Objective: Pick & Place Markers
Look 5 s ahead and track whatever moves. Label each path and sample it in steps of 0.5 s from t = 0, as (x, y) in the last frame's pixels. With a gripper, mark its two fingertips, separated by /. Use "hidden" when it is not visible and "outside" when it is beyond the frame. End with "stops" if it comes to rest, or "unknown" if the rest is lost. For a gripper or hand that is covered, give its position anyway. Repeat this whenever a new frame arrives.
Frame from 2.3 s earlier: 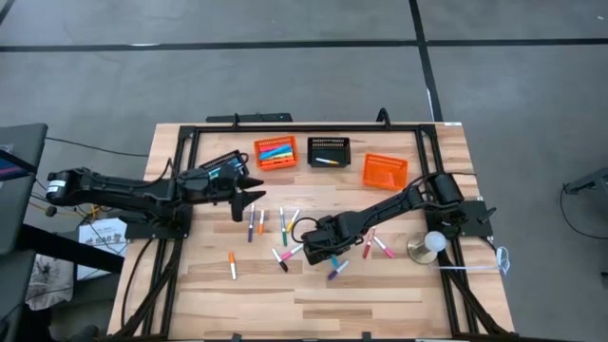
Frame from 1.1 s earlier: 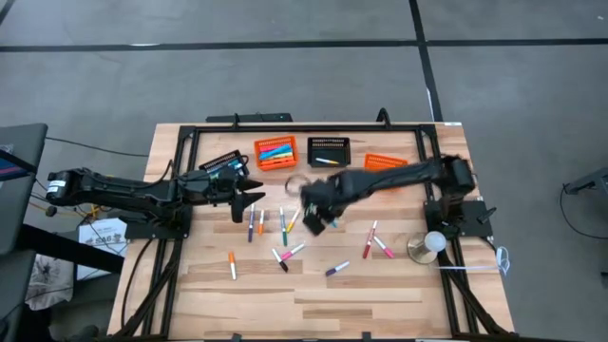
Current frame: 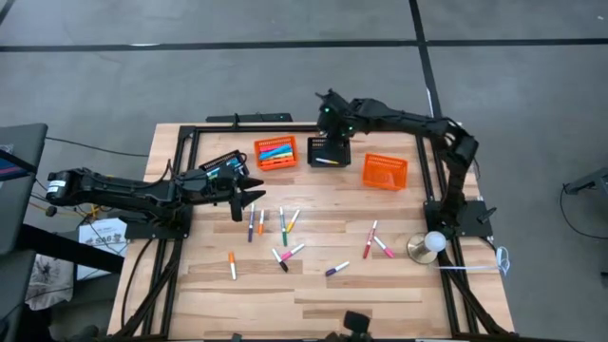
robot's right gripper: (329, 138)/(329, 138) (325, 150)/(325, 149) (326, 150)/(327, 148) (325, 150)/(327, 145) (323, 162)/(323, 159) (362, 201)/(364, 198) (381, 228)/(382, 225) (382, 240)/(384, 237) (383, 243)/(384, 241) (380, 247)/(383, 241) (378, 251)/(385, 237)

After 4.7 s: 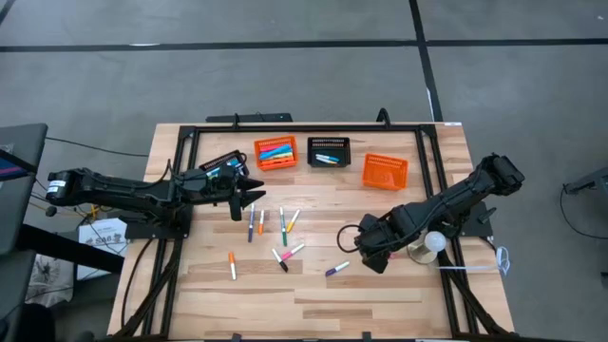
white marker with pink cap: (384, 247) (384, 246) (385, 245) (386, 244) (388, 243) (389, 241) (391, 238) hidden (364, 218) (348, 194) (349, 157)
robot's right gripper: (378, 250)/(384, 240) (382, 249)/(390, 236) (381, 251)/(389, 239) (383, 250)/(390, 238) (384, 249)/(392, 239) (389, 245)/(392, 242) (396, 242)/(397, 241) (391, 237)/(391, 236) (360, 219)/(361, 219) (346, 199)/(346, 199) (352, 156)/(353, 155)

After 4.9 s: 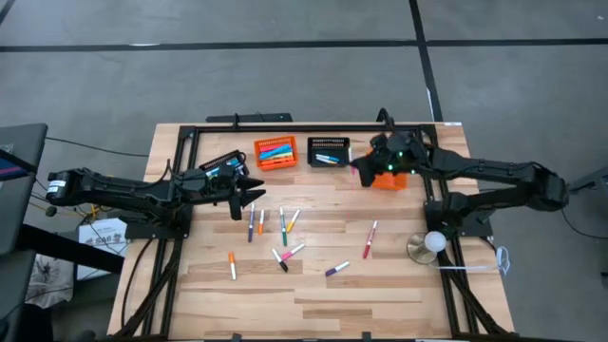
white marker with pink cap: (351, 161) (338, 140) hidden hidden hidden (325, 146) stops
robot's left gripper: (264, 183)/(266, 191) (264, 180)/(266, 188) (264, 180)/(266, 188) (263, 177)/(265, 186) (263, 177)/(265, 186) (263, 177)/(265, 186) (263, 177)/(265, 186) (263, 177)/(265, 186) (263, 177)/(265, 186) (264, 185)/(266, 192) (260, 226)/(260, 229)
robot's right gripper: (350, 163)/(350, 163) (336, 140)/(337, 140) (329, 146)/(329, 146) (330, 151)/(330, 150) (327, 153)/(328, 151) (327, 153)/(328, 151) (328, 153)/(330, 147) (327, 154)/(329, 144) (319, 148)/(320, 137) (320, 148)/(321, 138) (315, 147)/(315, 137)

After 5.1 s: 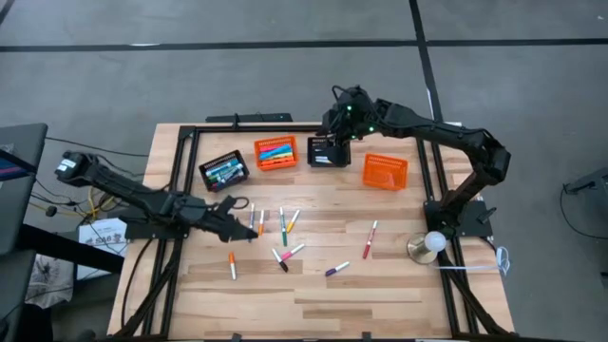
robot's left gripper: (257, 234)/(258, 236) (256, 237)/(257, 239) (262, 238)/(266, 240) (240, 247)/(249, 249) (227, 263)/(238, 262) (225, 261)/(236, 261) (228, 259)/(239, 260) (230, 262)/(241, 262) (230, 263)/(241, 263) (228, 268)/(239, 268) (226, 269)/(237, 268)
robot's right gripper: (315, 148)/(316, 137) (315, 147)/(316, 136) (315, 146)/(316, 135) (315, 145)/(316, 134) (315, 144)/(315, 133) (314, 144)/(315, 133) (314, 144)/(315, 133) (314, 144)/(315, 133) (314, 144)/(315, 133) (311, 143)/(311, 133) (319, 135)/(321, 127)

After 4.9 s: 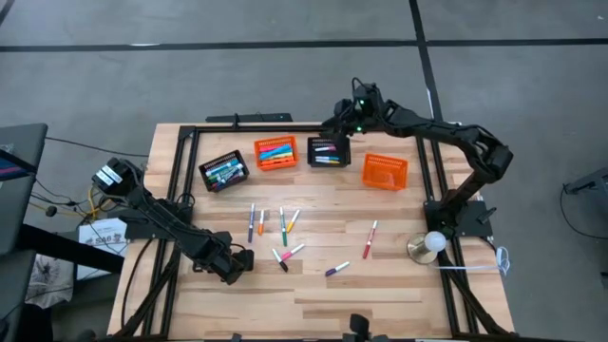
white marker with orange cap: hidden hidden hidden hidden (272, 199) (277, 184) (280, 174) (280, 172) stops
robot's left gripper: (226, 269)/(237, 268) (228, 268)/(231, 268) (233, 265)/(235, 265) (246, 246)/(247, 246) (268, 210)/(269, 211) (282, 181)/(283, 182) (281, 175)/(283, 175) stops
robot's right gripper: (318, 135)/(321, 126) (320, 126)/(322, 118) (319, 127)/(321, 119) (319, 149)/(318, 141) (312, 174)/(308, 164) (298, 172)/(294, 163) (285, 173)/(281, 165) (281, 168)/(279, 160) (277, 171)/(277, 162) (277, 167)/(277, 166) (277, 165)/(277, 164)

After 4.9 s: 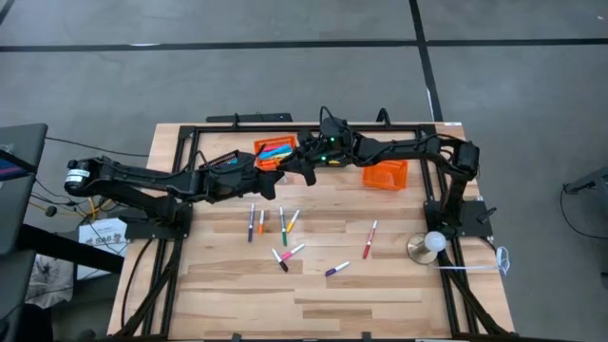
white marker with orange cap: (280, 171) (283, 162) (303, 152) hidden hidden hidden hidden hidden (330, 152) stops
robot's left gripper: (283, 173)/(284, 173) (282, 173)/(285, 175) (280, 172)/(286, 178) (274, 177)/(281, 183) (274, 178)/(281, 183) (273, 177)/(279, 183) (269, 181)/(276, 187) (271, 185)/(277, 192) (263, 202)/(269, 207) stops
robot's right gripper: (277, 166)/(277, 165) (279, 157)/(279, 156) (293, 150)/(293, 149) (316, 142)/(317, 141) (323, 147)/(323, 146) (323, 155)/(323, 154) (323, 156)/(325, 152) (322, 155)/(325, 145) (310, 137)/(313, 127) (331, 138)/(335, 129) (356, 144)/(361, 134)

